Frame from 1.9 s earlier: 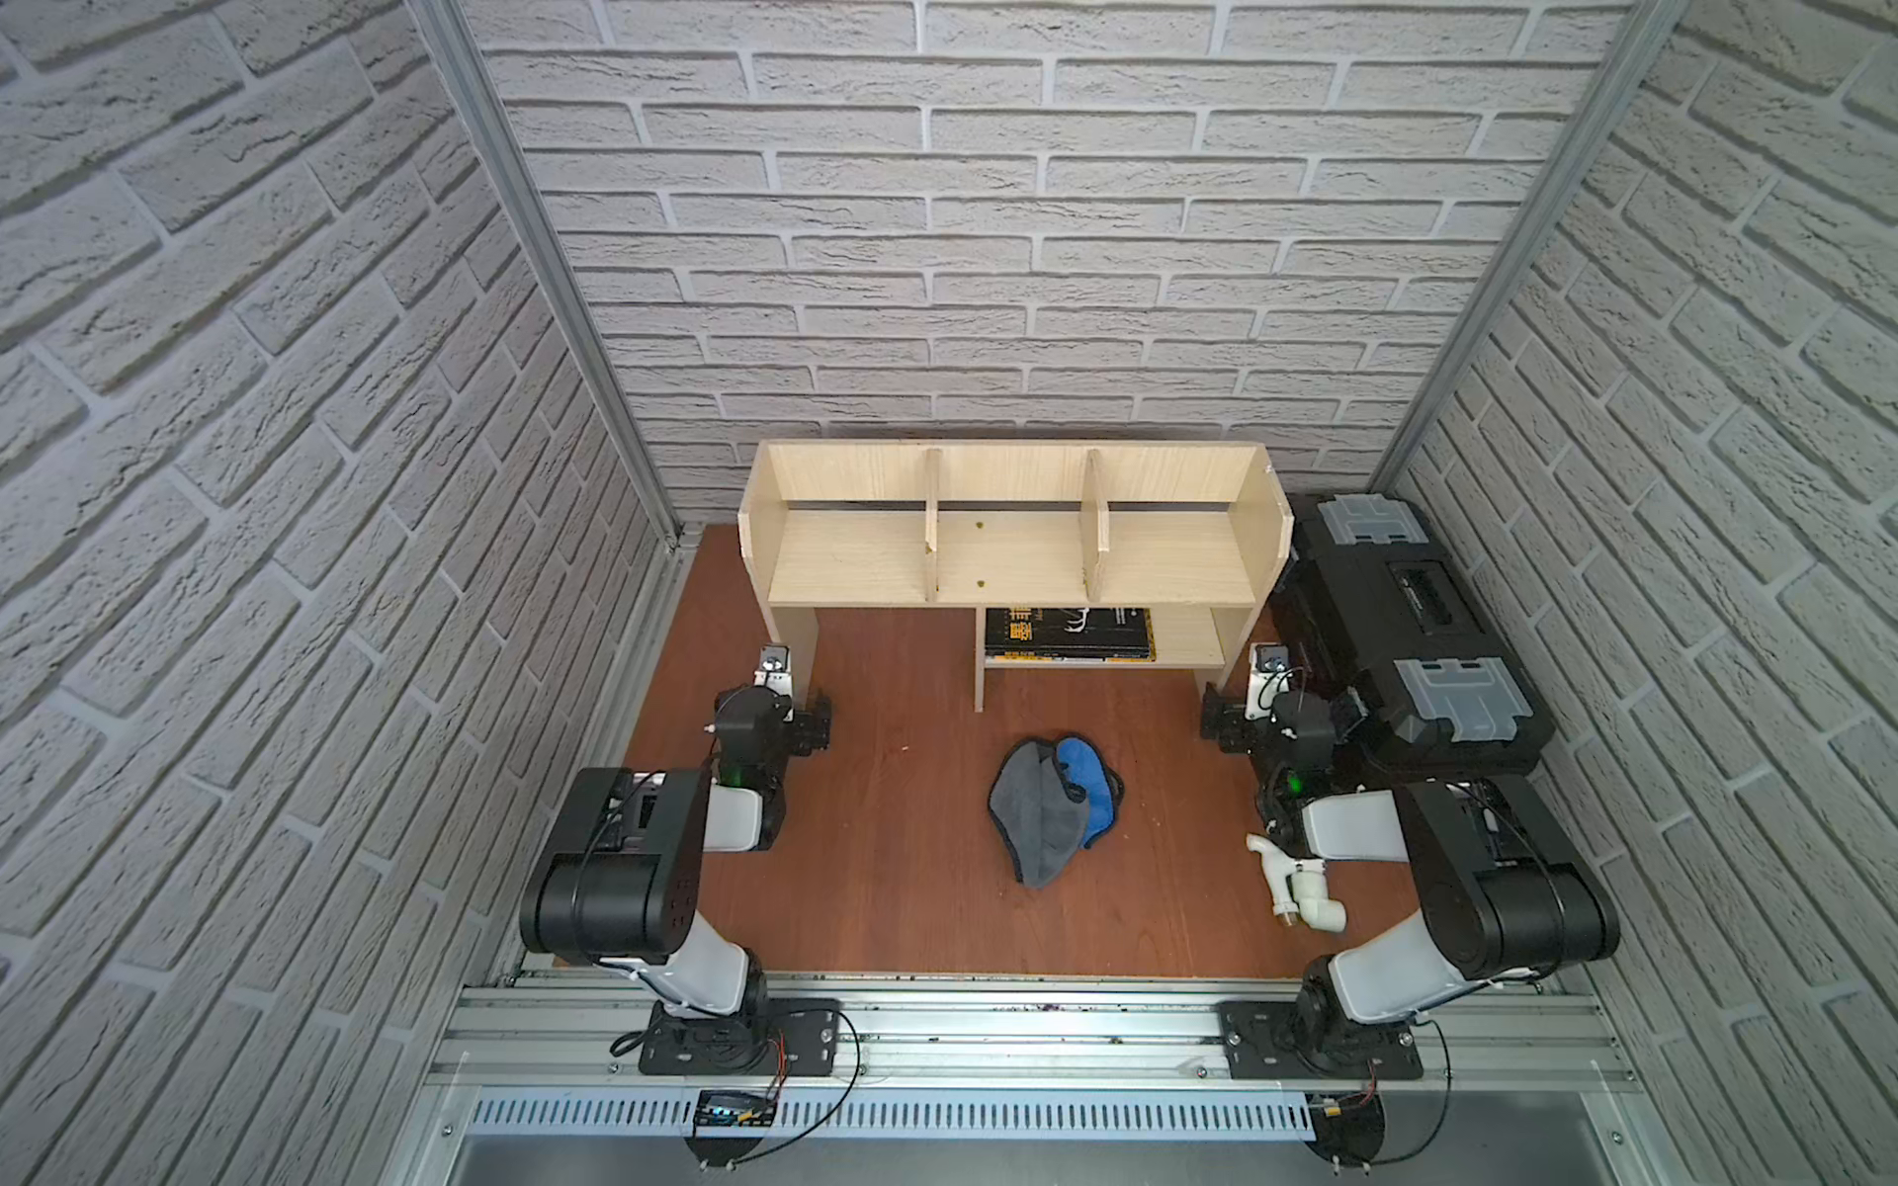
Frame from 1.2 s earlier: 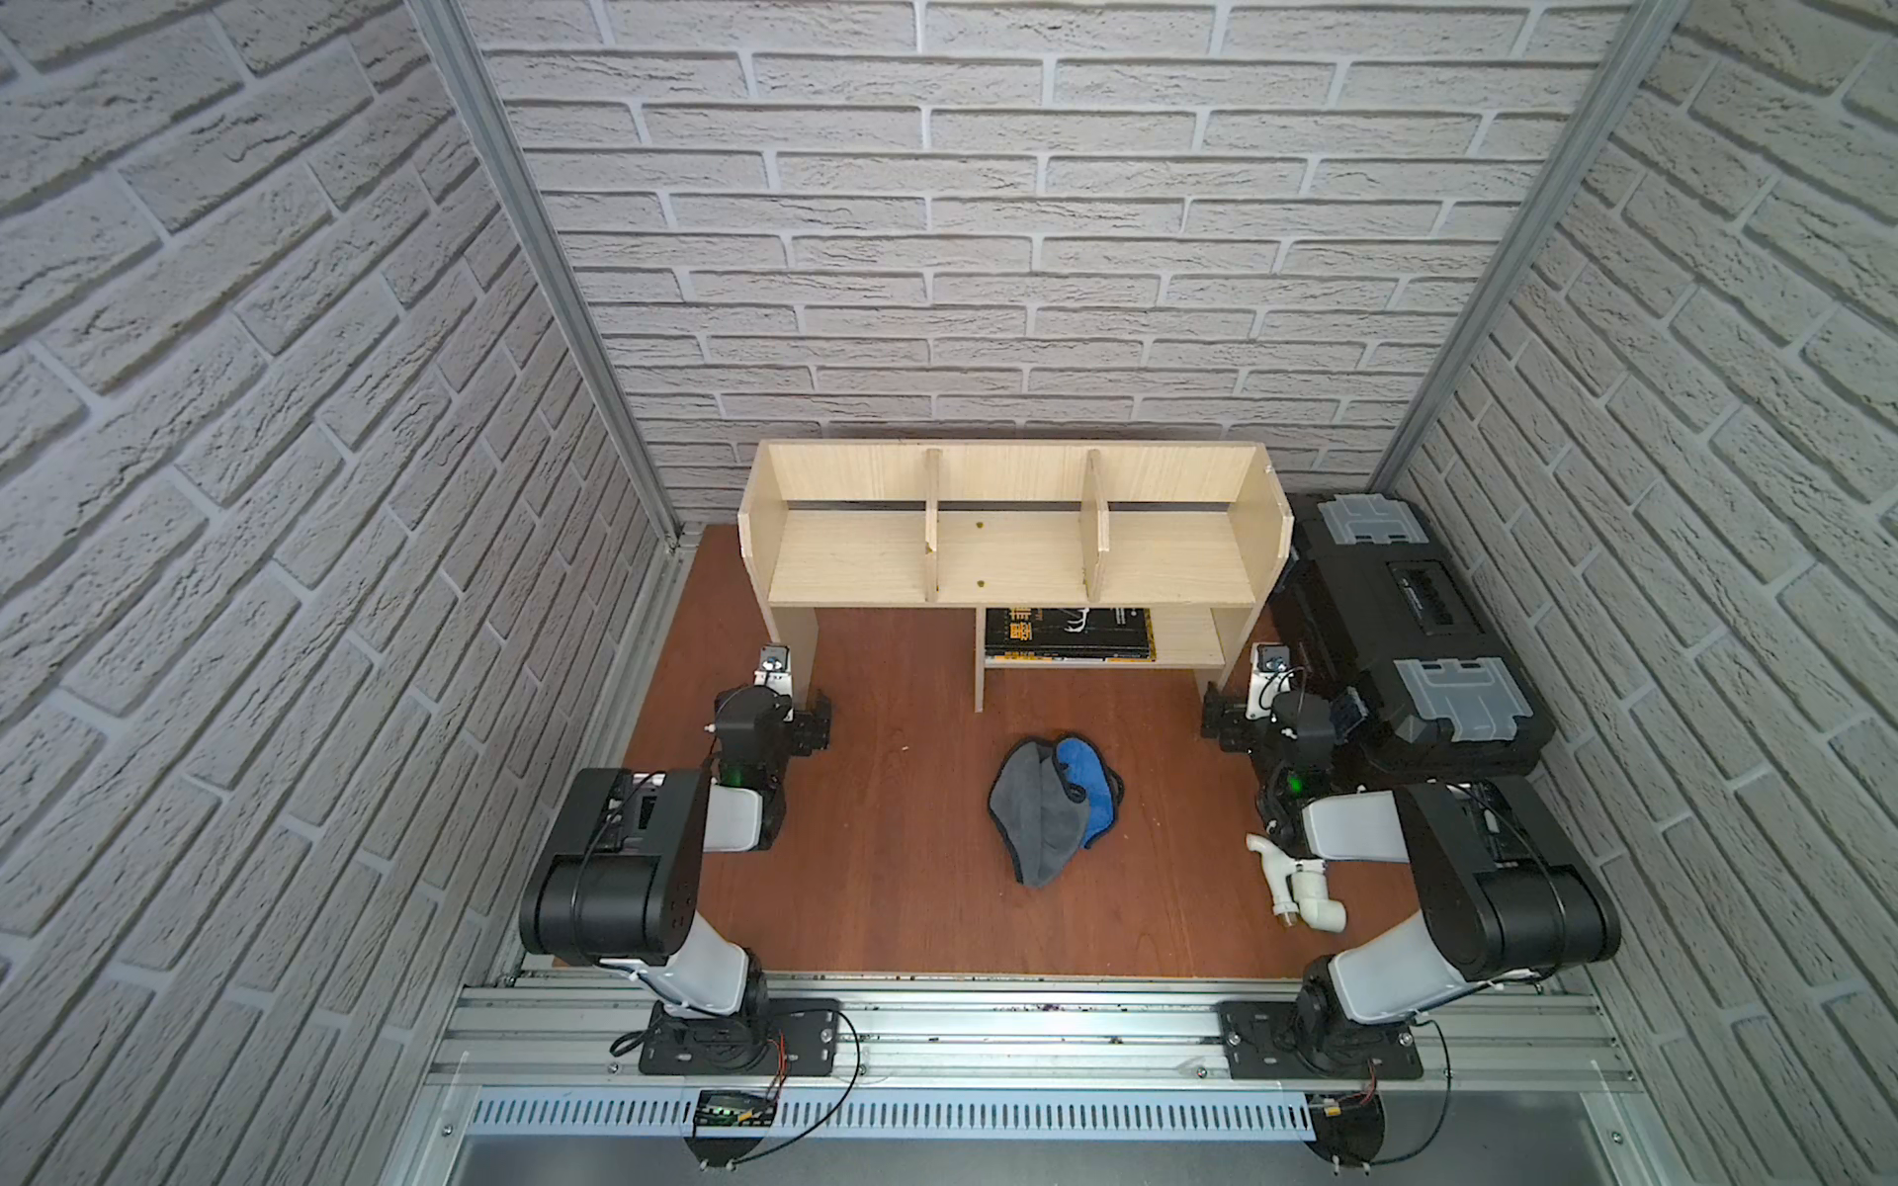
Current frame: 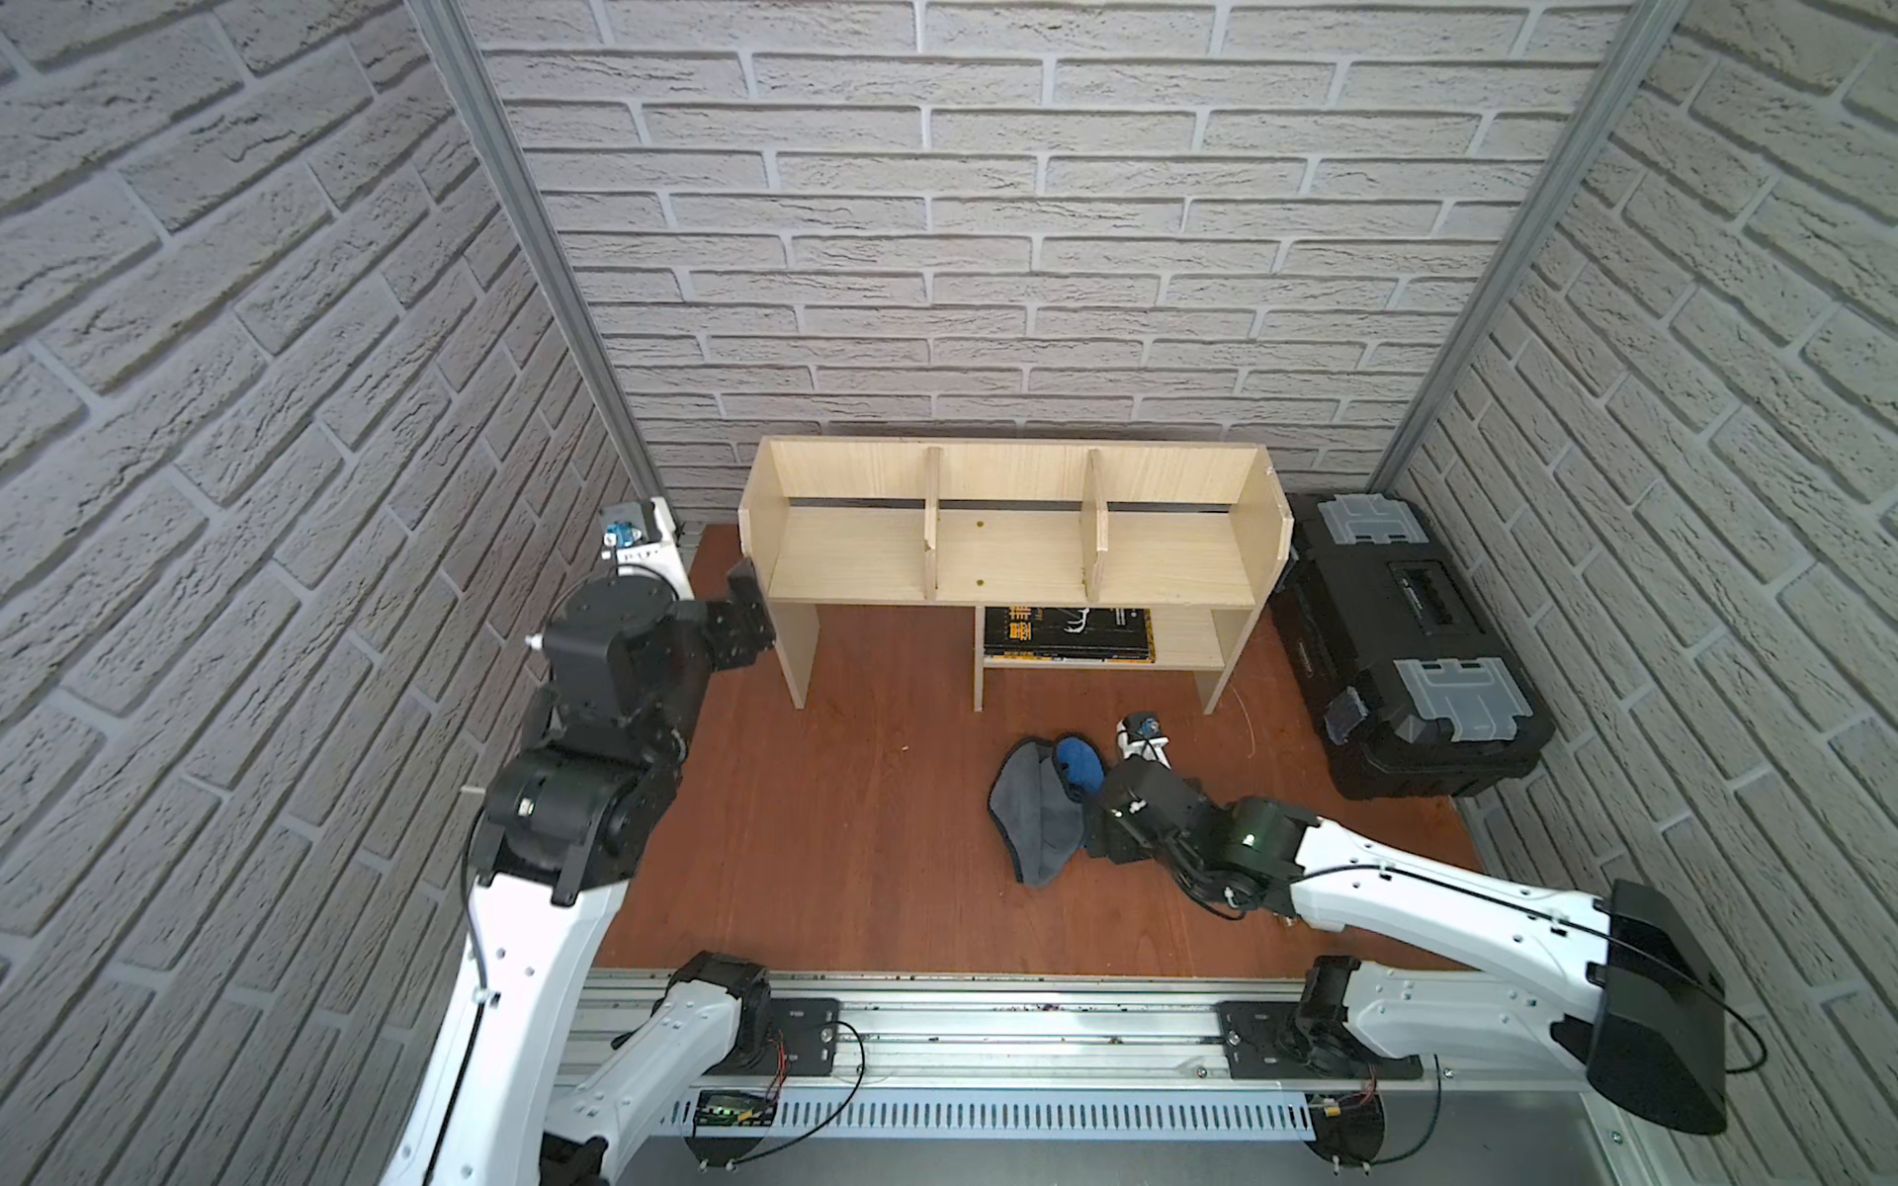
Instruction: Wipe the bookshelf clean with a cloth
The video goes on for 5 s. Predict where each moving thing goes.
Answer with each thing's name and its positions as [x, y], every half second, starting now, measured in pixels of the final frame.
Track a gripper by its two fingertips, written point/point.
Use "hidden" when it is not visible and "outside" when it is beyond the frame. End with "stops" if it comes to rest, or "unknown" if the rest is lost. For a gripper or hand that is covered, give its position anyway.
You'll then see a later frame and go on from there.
grey and blue cloth: [1053, 804] [1047, 804] [1033, 790] [993, 705] [992, 688] [986, 671] [976, 692] [1028, 722] [1092, 710] [1011, 713] [1103, 712]
robot's left gripper: [669, 585]/[749, 561] [711, 547]/[771, 524] [749, 568]/[783, 555] [756, 573]/[774, 567] stops
robot's right gripper: [1088, 802]/[1158, 793] [1027, 786]/[1093, 781] [1016, 804]/[1039, 800] [993, 715]/[999, 713] [976, 661]/[981, 660] [979, 670]/[985, 669] [964, 675]/[969, 674] [1010, 724]/[1015, 722] [1128, 690]/[1133, 690] [979, 703]/[983, 701] [1075, 704]/[1080, 703]

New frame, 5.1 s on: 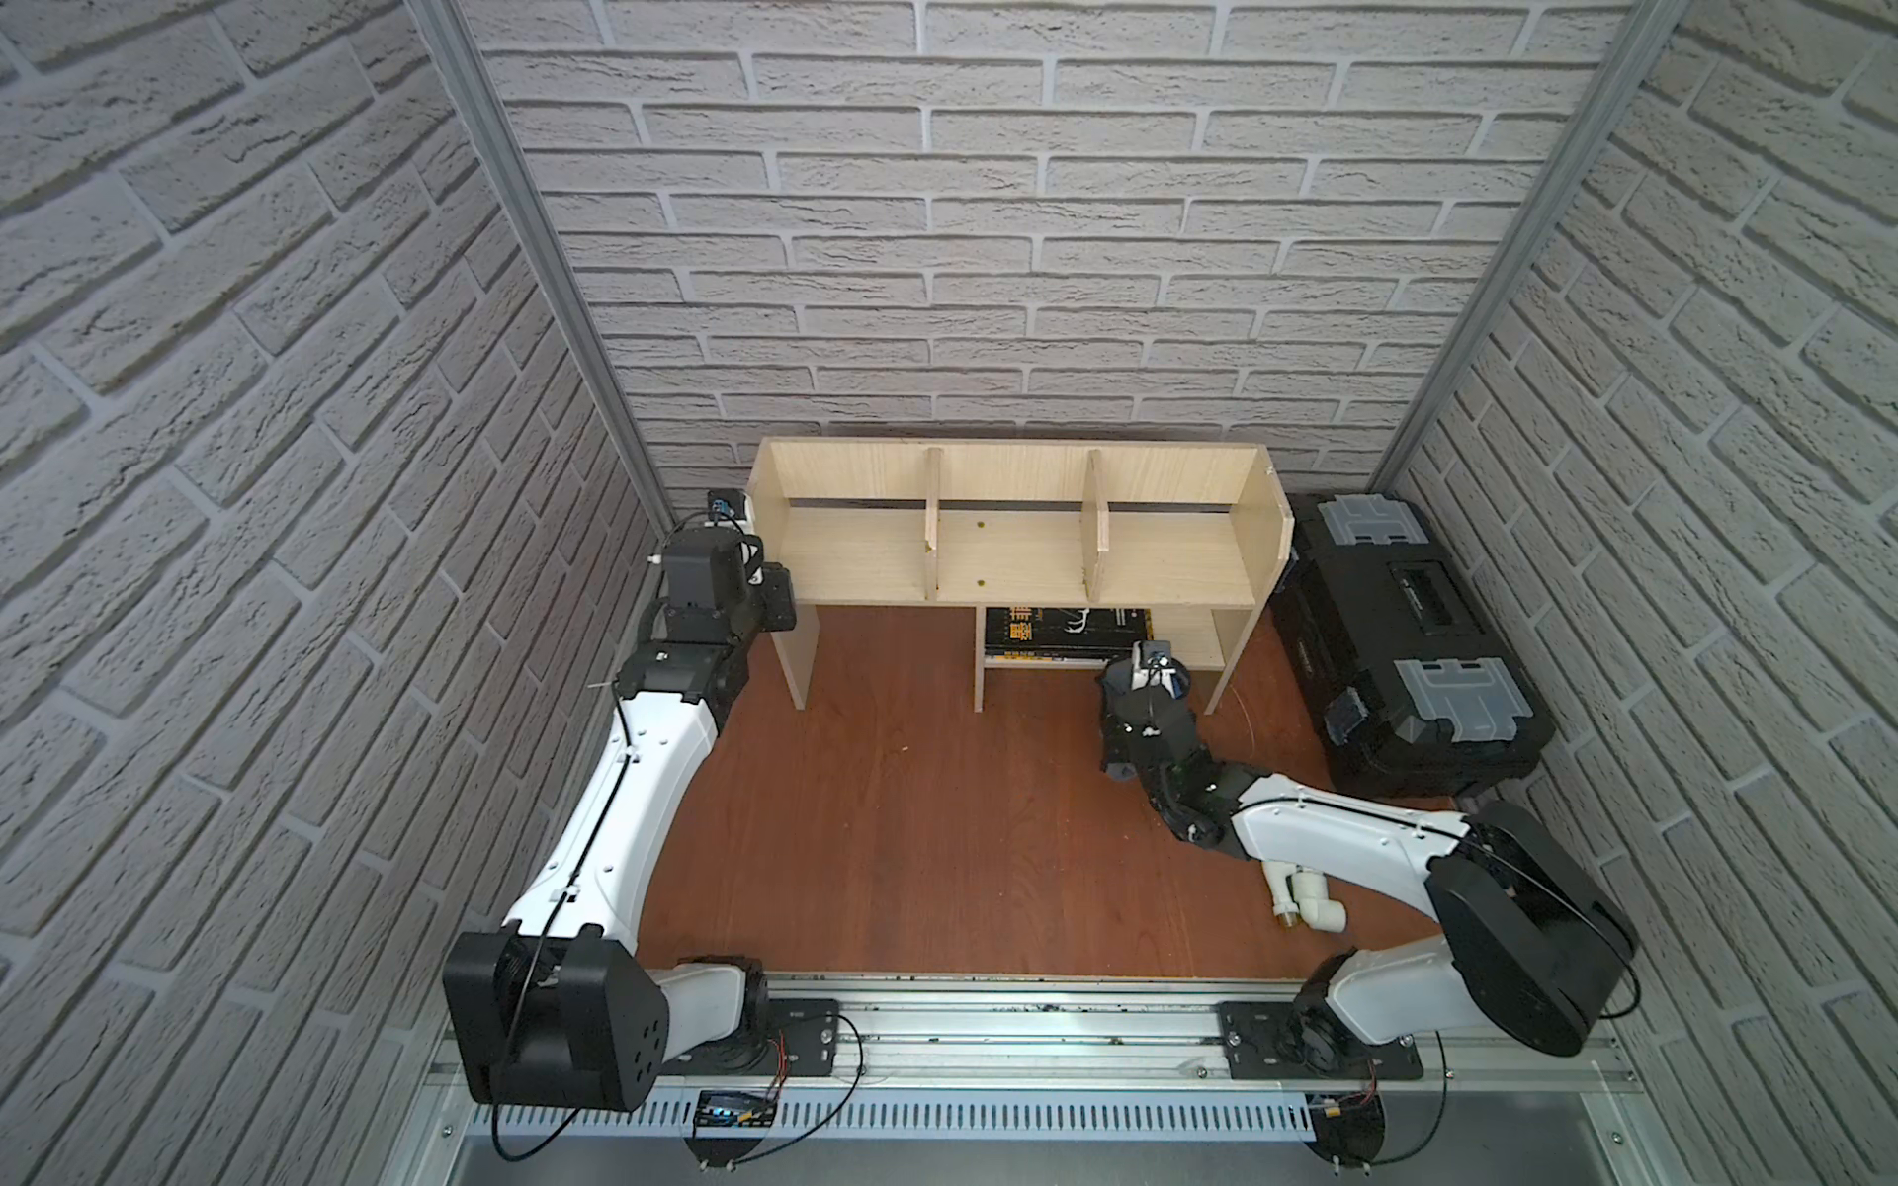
grey and blue cloth: [1142, 712] [1229, 683] [1235, 711] [1242, 665] [1231, 681] [1180, 661] [1034, 664] [974, 681] [963, 684] [977, 725] [1001, 742]
robot's right gripper: [1125, 695]/[1130, 695] [1245, 642]/[1251, 643] [1228, 716]/[1234, 717] [1247, 637]/[1252, 638] [1236, 659]/[1241, 660] [1170, 643]/[1175, 642] [1020, 645]/[1025, 642] [960, 691]/[965, 689] [957, 699]/[961, 697] [961, 697]/[966, 695] [977, 733]/[982, 730]

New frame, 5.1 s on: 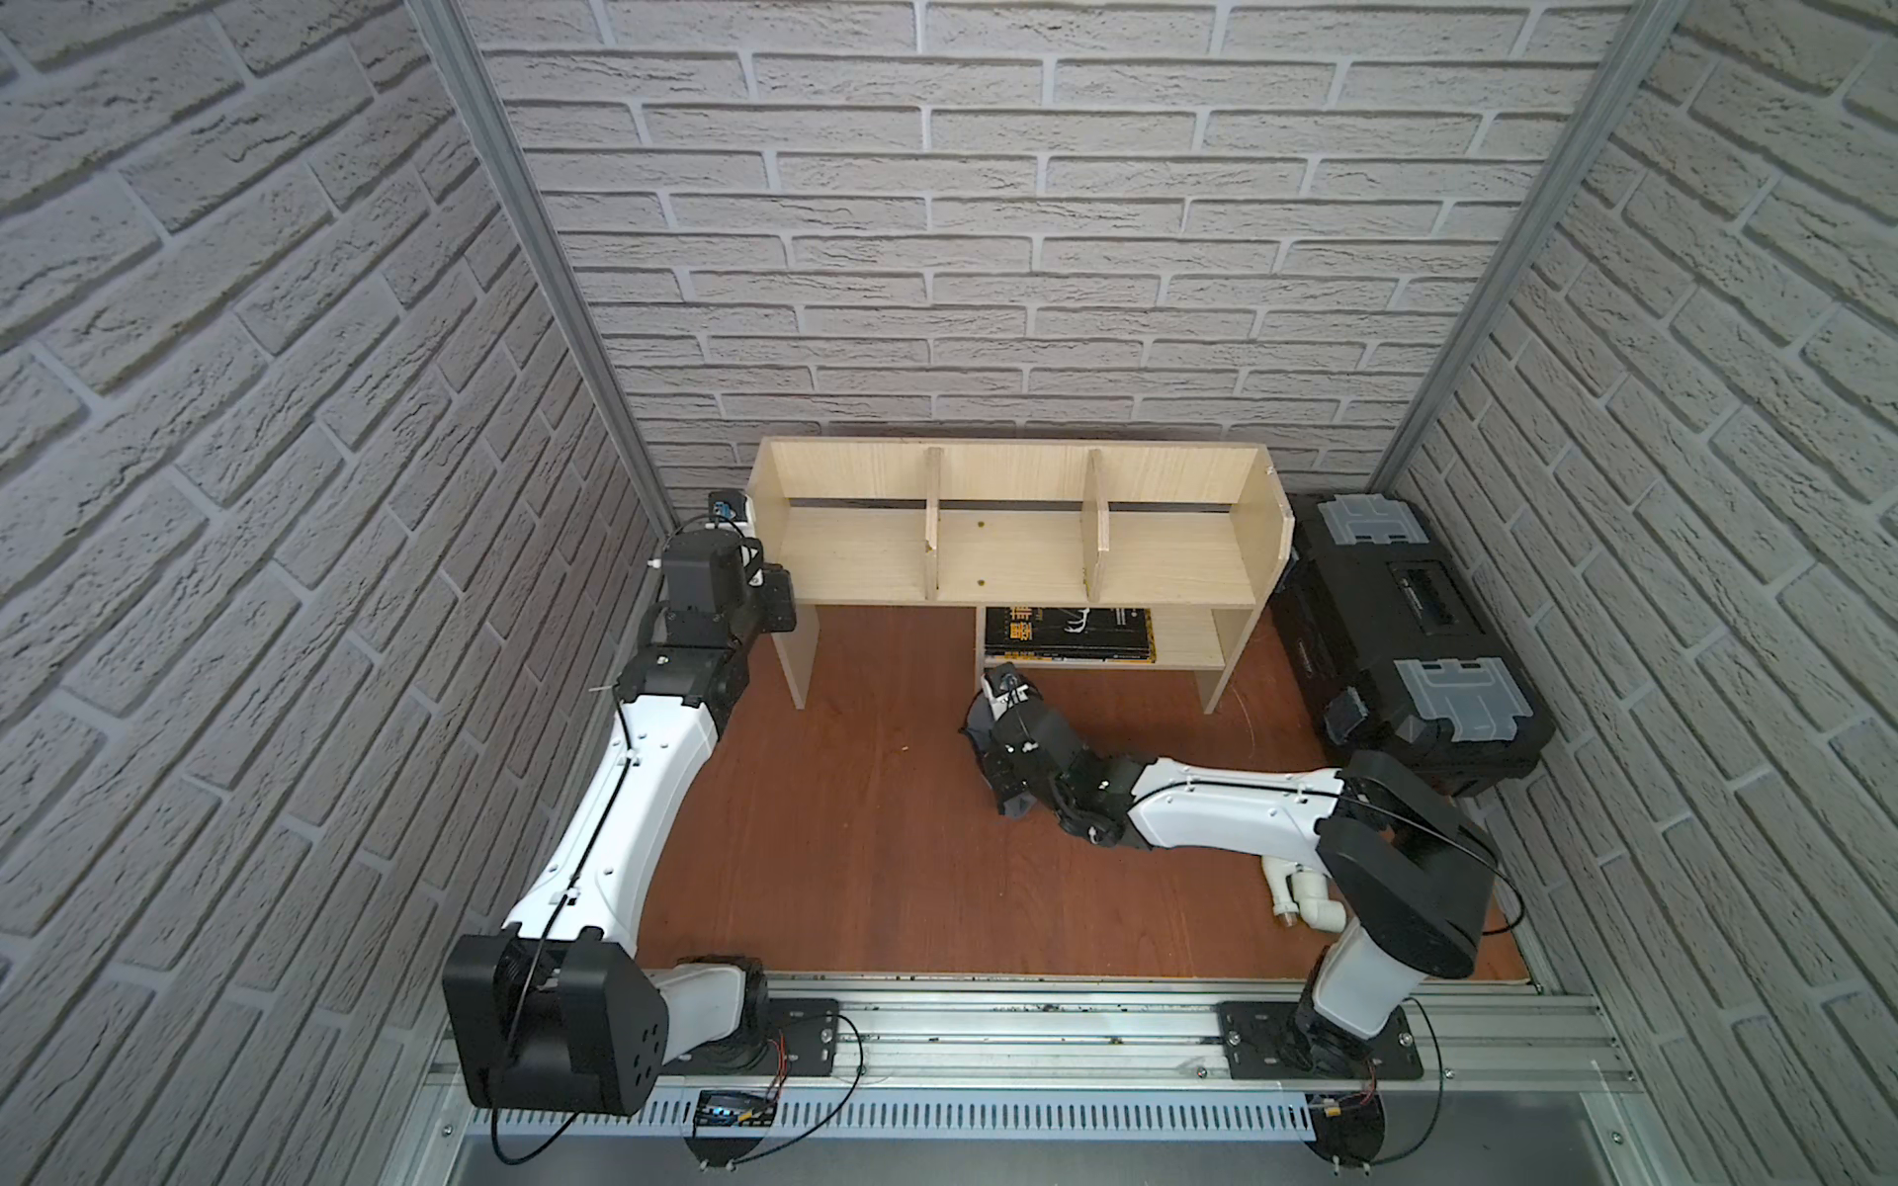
grey and blue cloth: [1005, 744] [1120, 722] [1082, 720] [1073, 712] [1201, 705] [1215, 711] [1188, 662] [1055, 678] [1003, 726] [1016, 769] [999, 795]
robot's left gripper: [760, 572]/[770, 570] [760, 572]/[770, 570] [760, 572]/[770, 570] [760, 572]/[770, 571] [760, 572]/[770, 570] [760, 572]/[770, 570] [760, 572]/[770, 570] [762, 572]/[772, 570] [722, 586]/[777, 572] [868, 662]/[910, 674] [921, 728]/[955, 752]
robot's right gripper: [996, 729]/[1000, 727] [1153, 701]/[1158, 701] [1044, 711]/[1049, 709] [1054, 713]/[1059, 712] [1219, 677]/[1224, 678] [1205, 703]/[1210, 704] [1208, 635]/[1214, 635] [1022, 657]/[1026, 655] [990, 717]/[994, 714] [996, 762]/[999, 758] [974, 793]/[975, 790]

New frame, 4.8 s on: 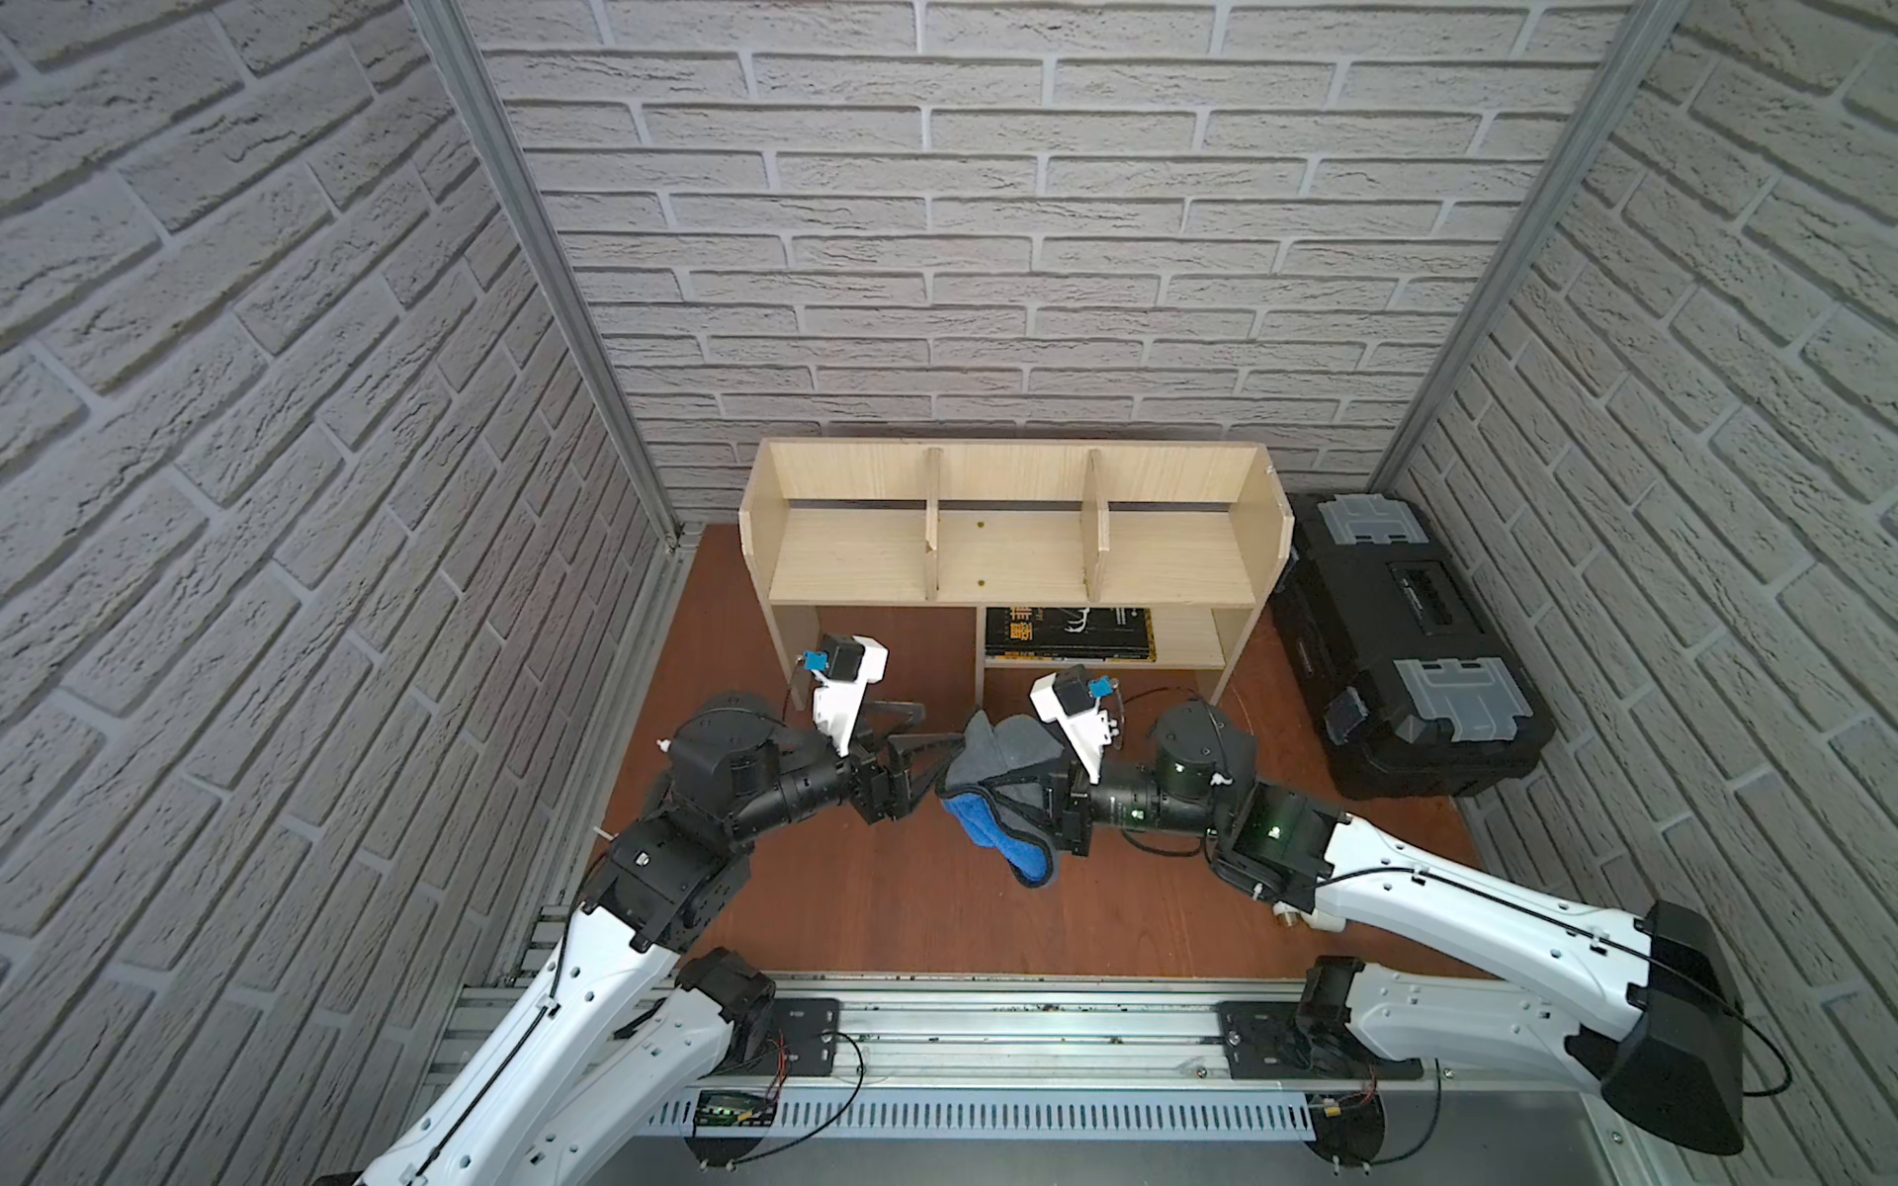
grey and blue cloth: [1005, 792] [991, 801] [992, 795] [992, 790] [988, 786] [987, 780] [972, 782] [964, 783] [938, 749] [829, 670] [811, 655]
robot's left gripper: [926, 715]/[959, 737] [931, 737]/[960, 761] [961, 740]/[969, 756] [969, 747]/[971, 758] [969, 750]/[969, 752] [951, 736]/[952, 737] [969, 747]/[973, 757] [974, 748]/[975, 750] [945, 723]/[948, 725] [801, 620]/[808, 618] [796, 616]/[802, 613]
robot's right gripper: [978, 785]/[980, 782] [961, 799]/[962, 795] [963, 795]/[963, 791] [966, 779]/[967, 774] [963, 784]/[968, 764] [984, 790]/[986, 784] [953, 791]/[954, 786] [945, 798]/[946, 793] [989, 781]/[1012, 753] [1217, 587]/[1272, 596] [1243, 544]/[1283, 548]

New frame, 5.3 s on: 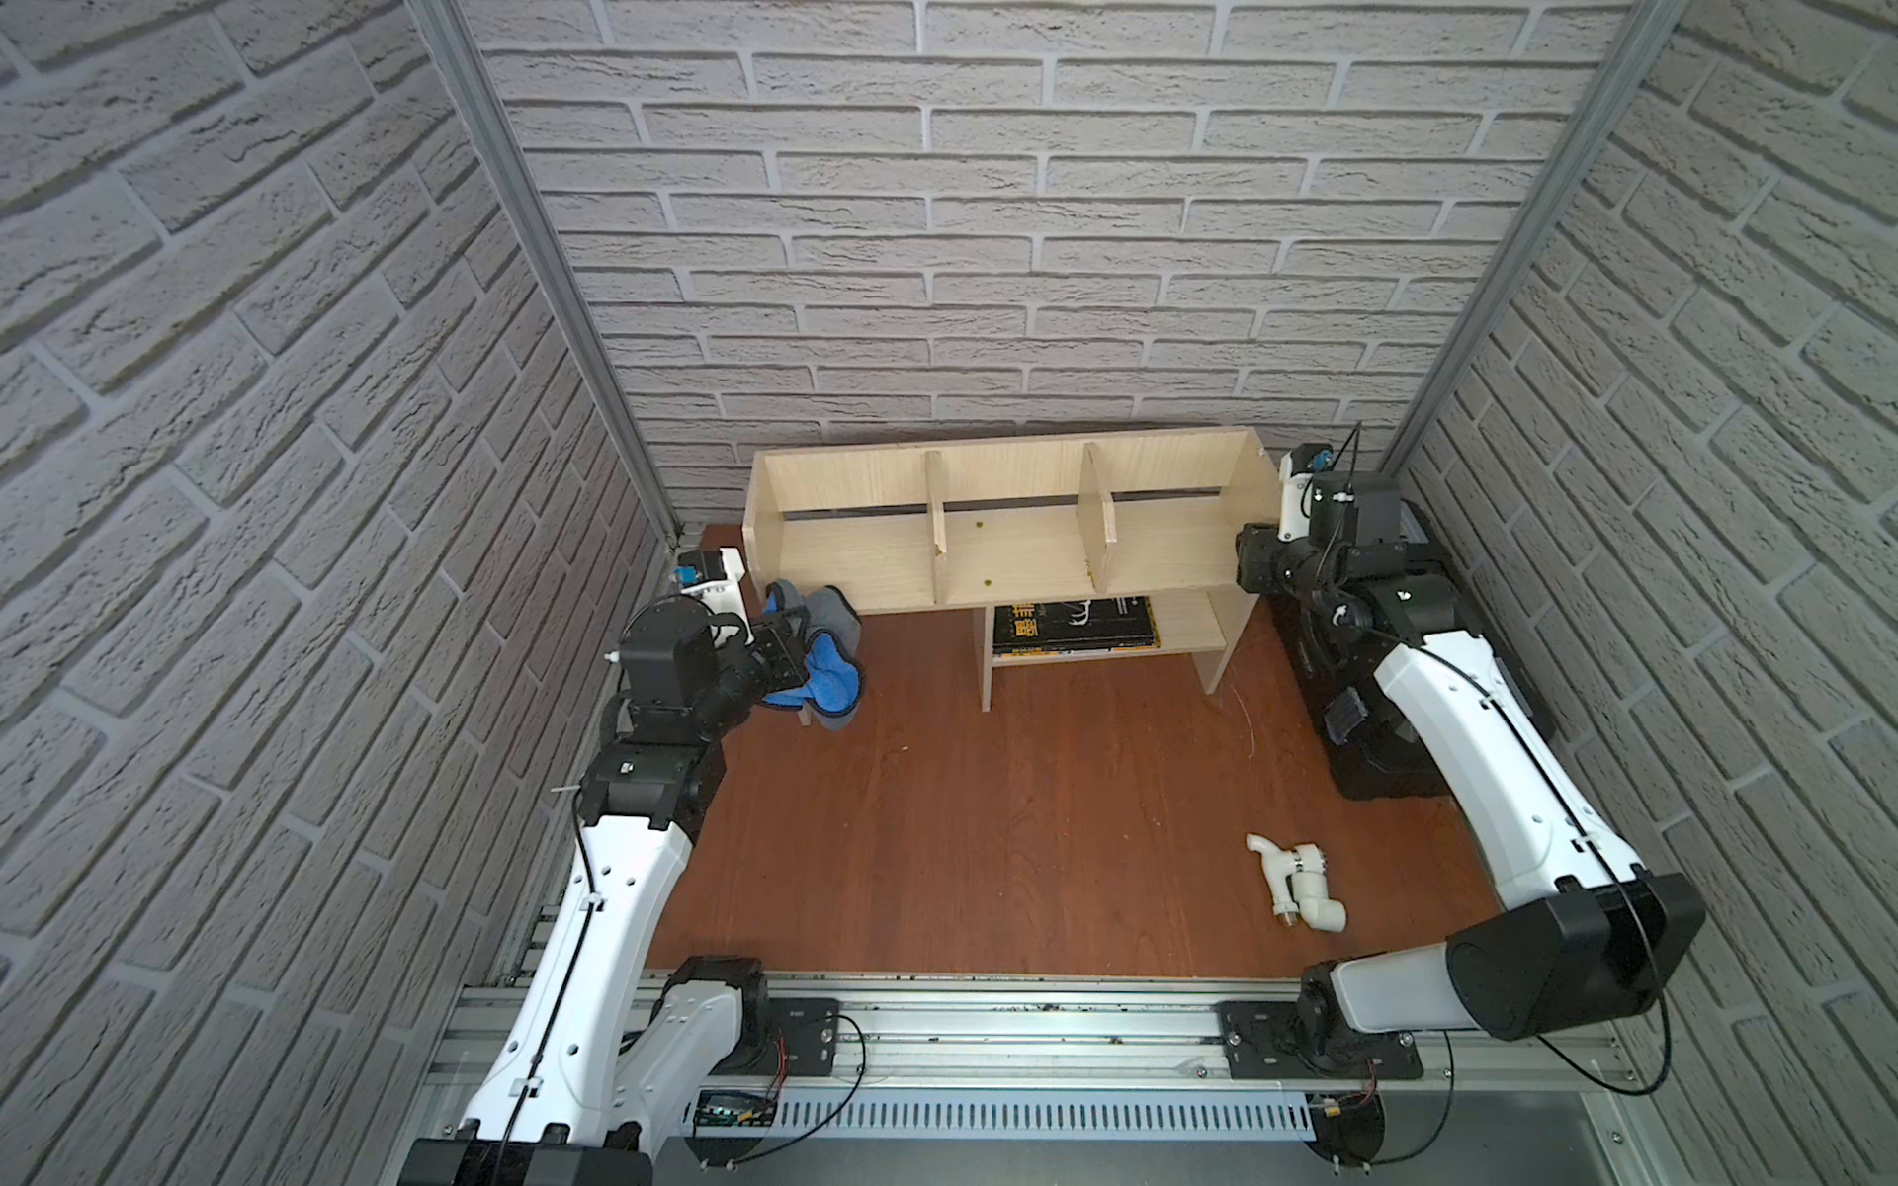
grey and blue cloth: [810, 652] [817, 645] [862, 630] [909, 618] [874, 642] [807, 720] [811, 704] [811, 673] [813, 663] [825, 673] [856, 603]
robot's left gripper: [798, 616]/[804, 613] [793, 620]/[799, 617] [854, 597]/[859, 595] [923, 570]/[929, 568] [792, 590]/[798, 587] [783, 691]/[789, 686] [774, 611]/[780, 607] [795, 682]/[799, 677] [781, 614]/[786, 609] [801, 657]/[806, 652] [838, 528]/[845, 526]

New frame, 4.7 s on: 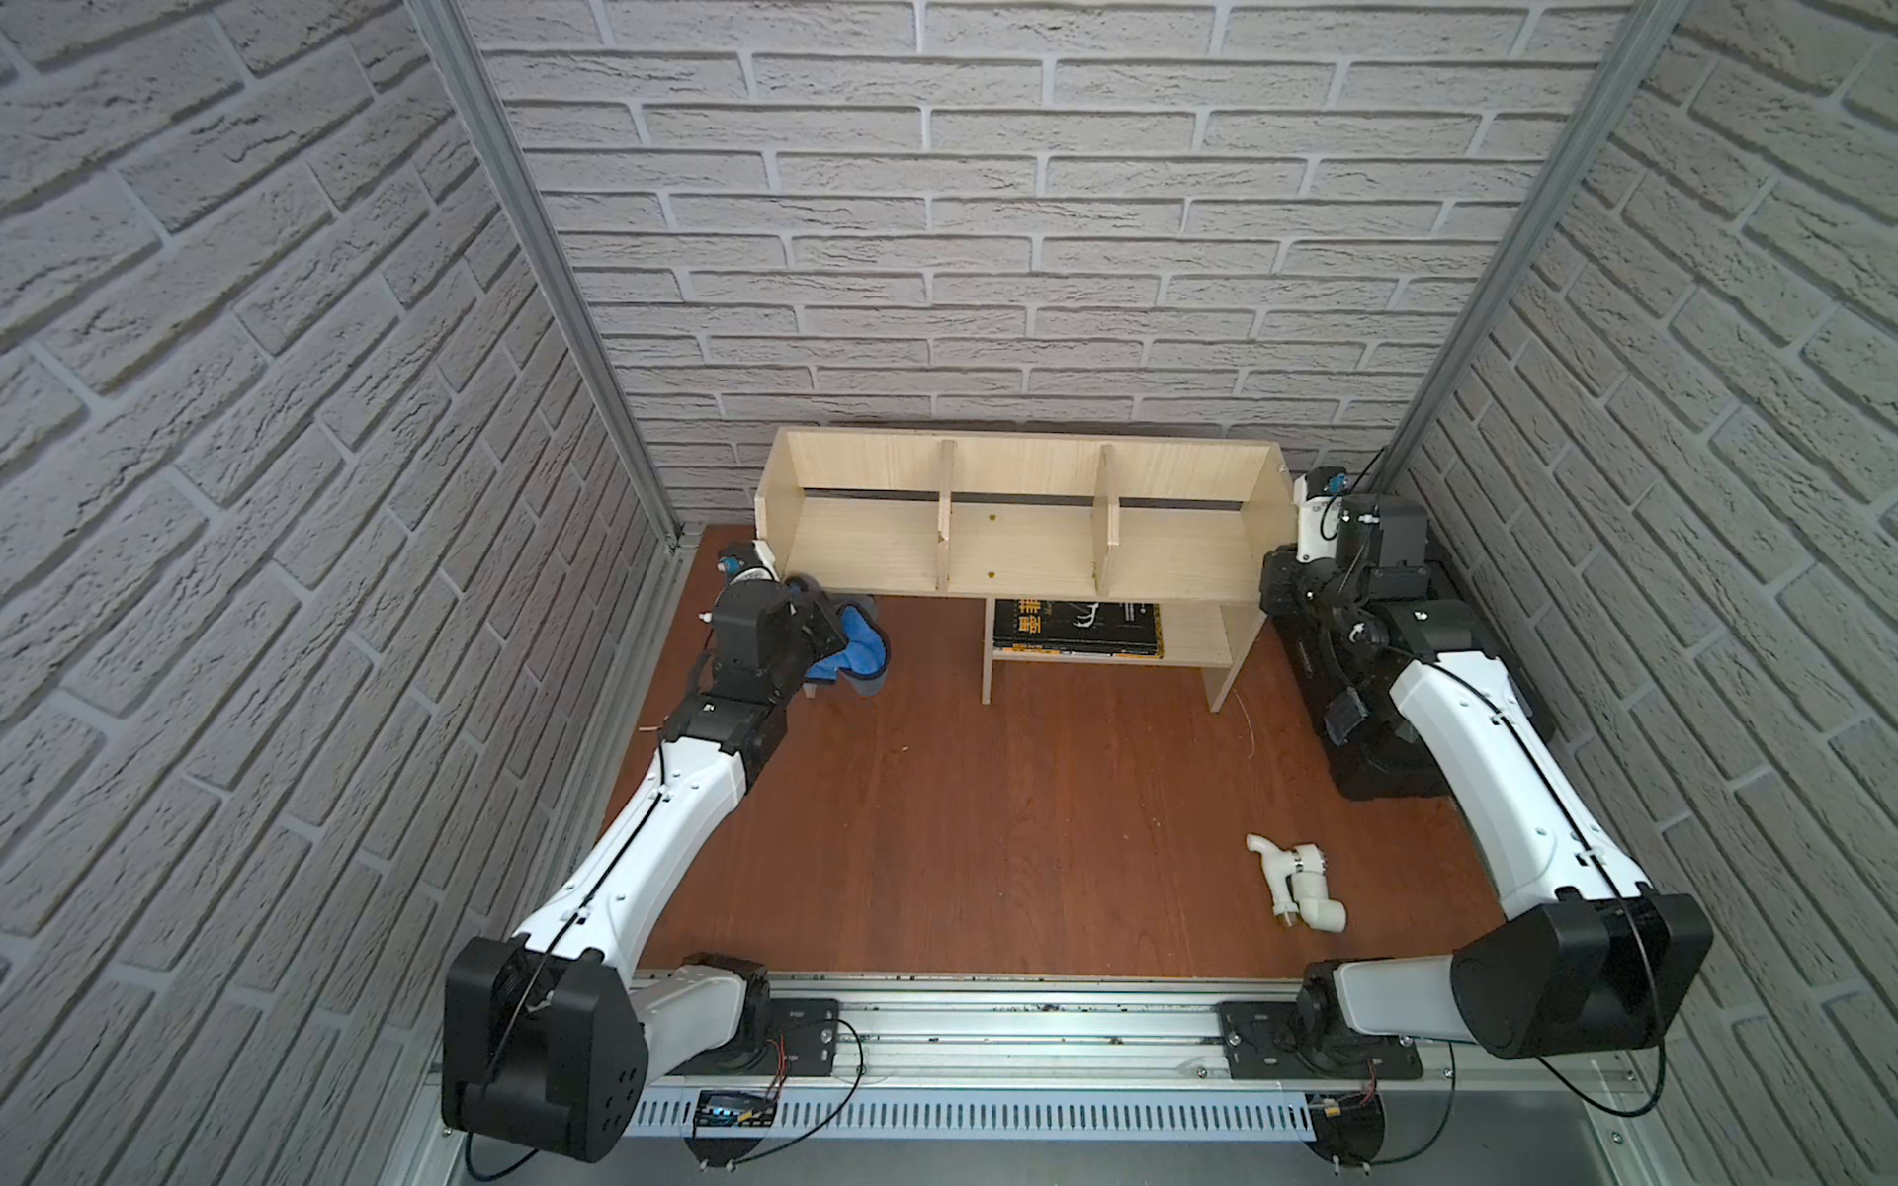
grey and blue cloth: [833, 637] [870, 580] [887, 565] [889, 561] [876, 555] [897, 562] [875, 560] [892, 541] [1055, 524] [1043, 561] [1013, 525]
robot's left gripper: [818, 602]/[824, 598] [852, 471]/[858, 468] [876, 521]/[884, 519] [865, 520]/[872, 519] [846, 512]/[853, 511] [886, 516]/[894, 516] [854, 519]/[863, 519] [867, 464]/[876, 464] [1054, 458]/[1063, 460] [1034, 516]/[1042, 519] [1031, 498]/[1038, 501]

